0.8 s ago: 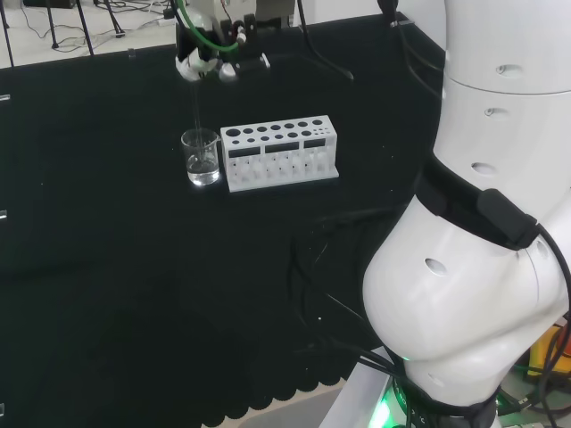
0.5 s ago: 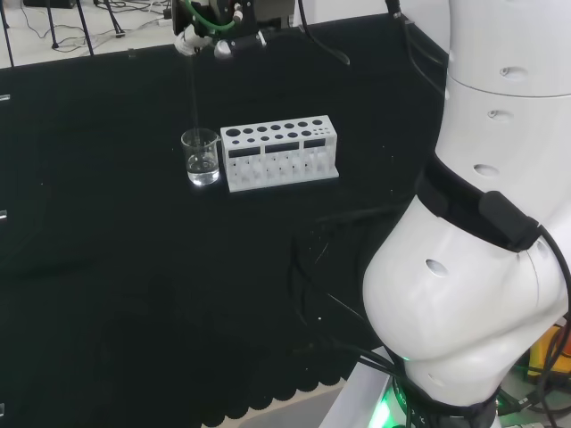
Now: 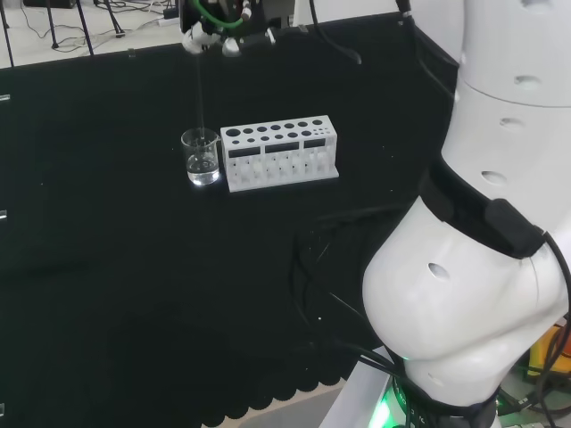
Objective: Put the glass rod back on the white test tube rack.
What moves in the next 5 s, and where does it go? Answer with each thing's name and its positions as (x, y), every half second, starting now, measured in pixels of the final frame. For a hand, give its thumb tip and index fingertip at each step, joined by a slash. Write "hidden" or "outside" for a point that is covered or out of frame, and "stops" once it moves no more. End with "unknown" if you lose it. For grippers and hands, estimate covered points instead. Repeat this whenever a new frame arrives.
glass rod: (200, 85) (213, 51) (253, 45) (274, 48) (290, 51) (291, 55) (290, 60) (288, 65) (289, 69) (292, 85) (290, 98)
robot hand with white fingertips: (196, 47)/(187, 41) (210, 16)/(201, 9) (252, 14)/(243, 7) (273, 17)/(264, 11) (291, 21)/(282, 14) (291, 27)/(282, 20) (290, 32)/(281, 25) (288, 37)/(279, 29) (288, 41)/(279, 34) (292, 56)/(284, 49) (290, 68)/(281, 62)

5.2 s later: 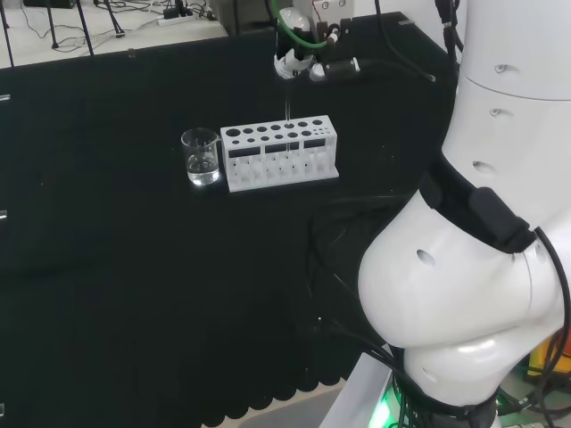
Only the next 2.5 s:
robot hand with white fingertips: (287, 73)/(278, 66) (293, 76)/(284, 69) (295, 80)/(279, 65) (297, 82)/(276, 61) (301, 73)/(279, 52) (302, 64)/(280, 40)

